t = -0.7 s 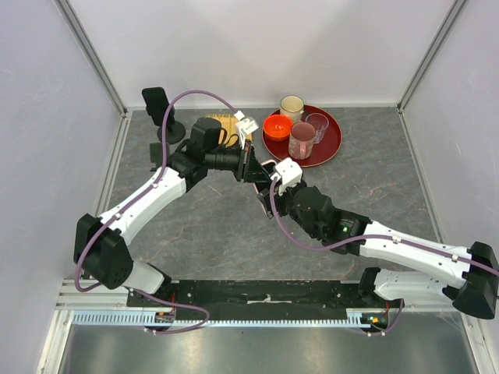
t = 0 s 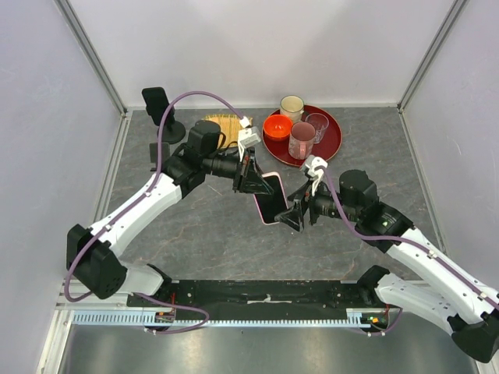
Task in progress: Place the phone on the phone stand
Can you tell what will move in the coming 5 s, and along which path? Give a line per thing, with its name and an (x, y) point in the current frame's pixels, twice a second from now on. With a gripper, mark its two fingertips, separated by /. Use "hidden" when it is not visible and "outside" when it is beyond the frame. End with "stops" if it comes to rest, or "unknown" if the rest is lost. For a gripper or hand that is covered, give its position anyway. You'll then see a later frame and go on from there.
phone in pink case: (271, 198) (273, 208) (274, 200) (270, 199) (259, 209) (244, 211) (239, 211) (224, 200) (189, 176) (154, 160) (152, 143)
robot's left gripper: (273, 189)/(274, 190) (276, 202)/(276, 204) (274, 185)/(276, 197) (249, 176)/(257, 181) (234, 199)/(243, 191) (231, 219)/(241, 200) (229, 214)/(232, 207) (225, 209)/(225, 207) (188, 191)/(189, 188) (145, 159)/(146, 157) (146, 136)/(147, 134)
robot's right gripper: (276, 217)/(287, 198) (275, 219)/(276, 217) (274, 210)/(275, 207) (273, 208)/(274, 206) (267, 217)/(268, 214) (254, 214)/(255, 211) (250, 210)/(252, 207) (241, 210)/(244, 205) (249, 192)/(273, 175) (250, 196)/(274, 181) (247, 199)/(269, 184)

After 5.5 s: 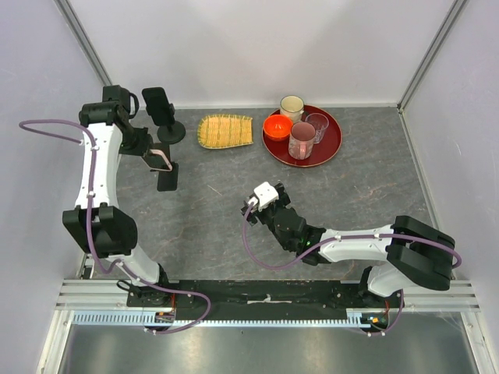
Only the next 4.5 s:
phone in pink case: (157, 160) (157, 158) (157, 158) (157, 157) (157, 156) (158, 156) (160, 153) stops
robot's left gripper: (152, 155)/(153, 152) (152, 154)/(152, 151) (153, 152)/(153, 150) (153, 152)/(153, 150) (153, 151)/(153, 149) (154, 151)/(154, 147) (151, 150)/(152, 138) (150, 146)/(151, 131) (141, 146)/(144, 122) (133, 167)/(141, 139)
robot's right gripper: (245, 200)/(267, 185) (245, 201)/(266, 186) (244, 201)/(266, 186) (244, 201)/(265, 186) (243, 201)/(264, 186) (243, 202)/(264, 186) (242, 203)/(263, 187) (241, 204)/(261, 187) (239, 205)/(259, 188) (278, 177)/(308, 174)

